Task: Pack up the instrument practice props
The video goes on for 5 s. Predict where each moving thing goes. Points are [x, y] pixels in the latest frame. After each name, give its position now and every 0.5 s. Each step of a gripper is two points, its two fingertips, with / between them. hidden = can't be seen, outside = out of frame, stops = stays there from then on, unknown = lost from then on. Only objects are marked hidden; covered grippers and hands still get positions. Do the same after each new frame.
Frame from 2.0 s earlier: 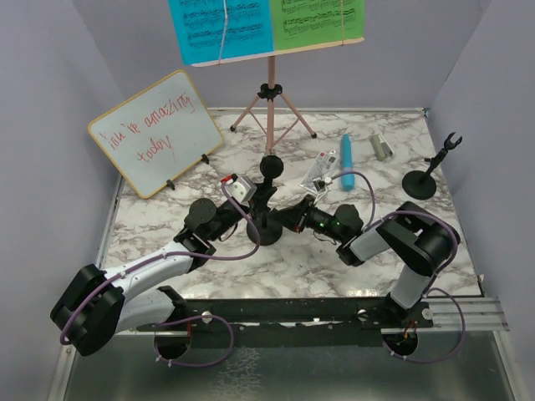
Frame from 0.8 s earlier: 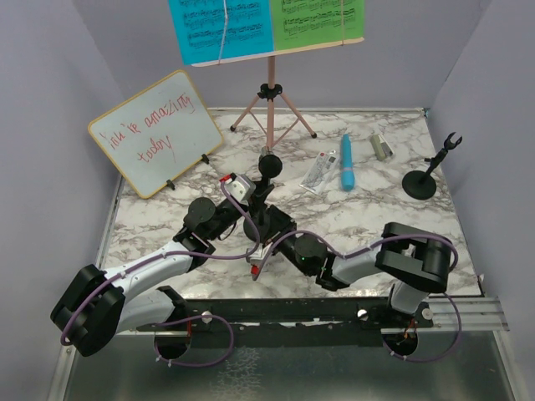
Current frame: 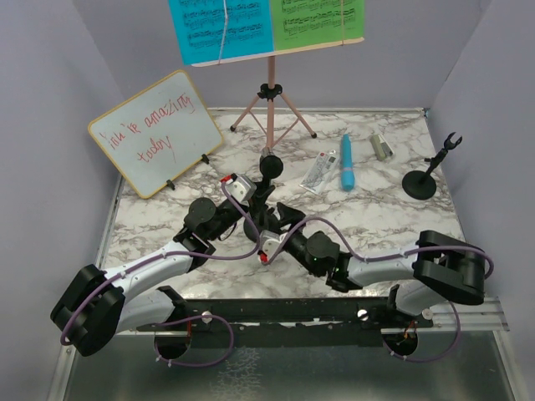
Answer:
black microphone with orange end: [270, 165] [270, 165] [271, 165] [271, 165] [271, 165] [272, 167] [272, 168] [272, 170] [270, 171] [269, 173] [268, 176]
robot's left gripper: [272, 183]/[274, 185] [272, 183]/[275, 186] [273, 184]/[275, 186] [273, 184]/[275, 186] [272, 184]/[275, 186] [274, 186]/[277, 188] [275, 186]/[277, 188] [275, 187]/[277, 189] [275, 187]/[277, 189] [272, 191]/[274, 193] [270, 194]/[273, 197]
robot's right gripper: [267, 220]/[276, 202] [276, 215]/[294, 200] [274, 209]/[284, 205] [268, 209]/[272, 207] [268, 209]/[269, 209] [271, 210]/[272, 208] [271, 211]/[271, 210] [274, 218]/[275, 208] [271, 227]/[286, 206] [274, 221]/[292, 205] [267, 203]/[286, 189]

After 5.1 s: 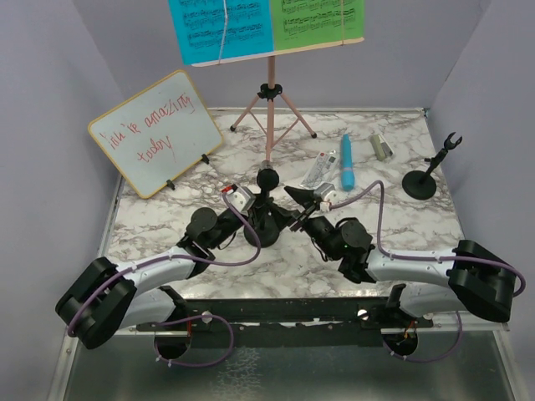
black microphone with orange end: [267, 177] [267, 180] [264, 184] [264, 191] [265, 195] stops
robot's left gripper: [271, 195]/[273, 197] [271, 198]/[273, 200] [269, 201]/[272, 204] [260, 206]/[267, 213] [253, 207]/[262, 216] [252, 206]/[264, 218] [257, 204]/[269, 215] [259, 201]/[272, 213] [257, 196]/[278, 214] [260, 196]/[279, 211] [268, 199]/[278, 209]
robot's right gripper: [265, 201]/[283, 187] [258, 197]/[274, 186] [257, 196]/[264, 191] [260, 204]/[265, 197] [262, 214]/[264, 207] [263, 222]/[264, 208] [270, 230]/[278, 199] [280, 222]/[291, 193] [274, 200]/[288, 175] [280, 198]/[295, 175] [277, 199]/[290, 174]

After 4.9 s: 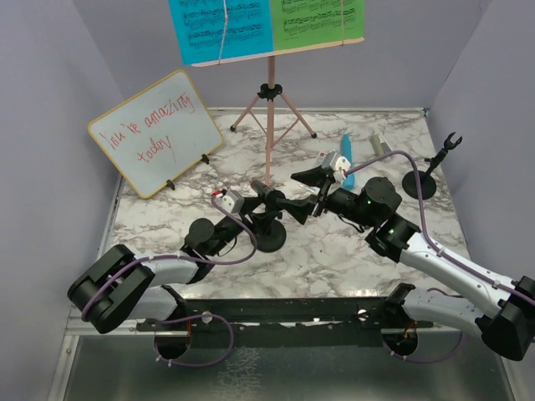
black microphone with orange end: [269, 195] [256, 191] [258, 194] [257, 195] [255, 193] [255, 193] [256, 192] [257, 192] stops
robot's left gripper: [266, 198]/[278, 209] [262, 198]/[266, 201] [260, 202]/[265, 204] [263, 201]/[268, 203] [261, 200]/[266, 202] [258, 199]/[264, 201] [259, 199]/[265, 201] stops
robot's right gripper: [278, 199]/[292, 175] [280, 211]/[292, 189] [279, 211]/[295, 189] [276, 208]/[292, 190] [275, 203]/[282, 194] [281, 219]/[287, 209] [287, 233]/[300, 217] [277, 207]/[295, 187] [264, 201]/[279, 185] [269, 206]/[279, 195] [275, 211]/[283, 201]

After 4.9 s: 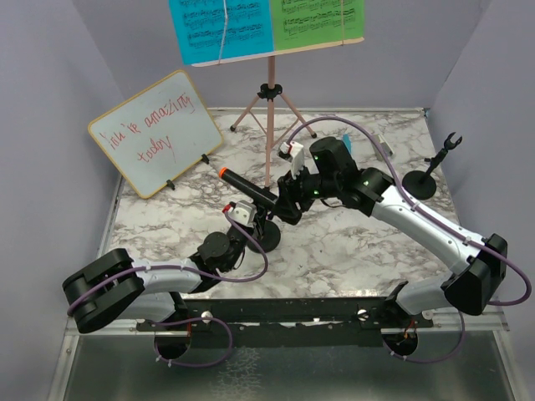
black microphone with orange end: [260, 195] [262, 195] [261, 195] [260, 195] [258, 197] [258, 203] [271, 220] [293, 242] [322, 205] [357, 165] [365, 155]
black round-base microphone stand: [263, 226] [263, 226] [263, 226] [262, 227] [255, 227] [247, 226] [235, 221] [221, 215] [226, 217] [234, 220] [236, 220]
robot's left gripper: [261, 201]/[266, 203] [262, 201]/[268, 203] [261, 200]/[267, 203] [258, 200]/[264, 202] [248, 200]/[254, 202] [243, 201]/[248, 203] [231, 199]/[237, 200] [199, 194]/[205, 193] [210, 193]/[216, 193] [226, 194]/[232, 195] [227, 195]/[234, 196]
robot's right gripper: [274, 210]/[283, 200] [274, 211]/[283, 199] [275, 213]/[282, 203] [277, 216]/[283, 205] [275, 219]/[280, 208] [272, 223]/[276, 212] [274, 228]/[278, 216] [304, 258]/[309, 248] [324, 222]/[335, 217] [356, 176]/[368, 176] [358, 173]/[370, 172]

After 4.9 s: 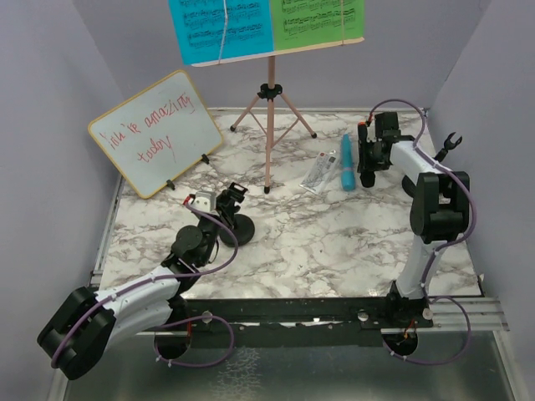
black round-base microphone stand: [236, 220] [236, 220] [237, 220] [237, 221] [237, 221] [237, 221] [237, 220] [240, 219] [265, 213] [321, 197] [372, 193]
robot's left gripper: [228, 194]/[234, 195] [226, 196]/[239, 199] [220, 195]/[242, 198] [217, 187]/[243, 191] [211, 171]/[239, 172] [186, 173]/[219, 177] [174, 183]/[207, 186] [165, 182]/[198, 183] stops
robot's right gripper: [359, 170]/[371, 169] [357, 174]/[371, 173] [356, 170]/[380, 168] [344, 166]/[370, 164] [279, 212]/[298, 198] [241, 226]/[256, 207] [227, 214]/[240, 200] [227, 212]/[234, 205] [254, 210]/[259, 206] [315, 180]/[322, 178] [385, 179]/[392, 181]

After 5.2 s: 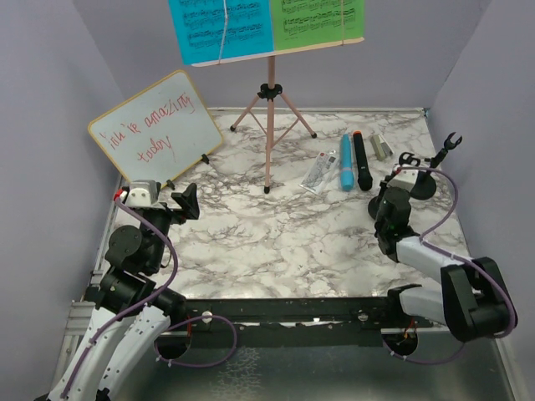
black round-base microphone stand: [390, 194] [389, 178] [387, 175] stops
pink music stand with sheet music: [270, 74] [270, 74] [270, 74] [270, 74] [270, 74] [270, 74] [270, 74] [269, 75] [265, 79] [259, 94] [262, 105]
robot's left gripper: [161, 182]/[194, 183] [161, 182]/[194, 183] [161, 183]/[194, 184] [160, 183]/[194, 183] [168, 178]/[201, 177] [206, 167]/[233, 167] [233, 145]/[257, 143] [258, 129]/[277, 128] [267, 134]/[270, 135] [264, 159]/[267, 160] [272, 174]/[275, 175]
robot's right gripper: [391, 182]/[397, 184] [391, 166]/[398, 168] [386, 157]/[400, 160] [381, 158]/[409, 164] [385, 146]/[415, 156] [365, 169]/[391, 166] [362, 183]/[384, 176] [362, 188]/[385, 179] [360, 189]/[383, 179] [357, 191]/[379, 180] [354, 190]/[376, 181]

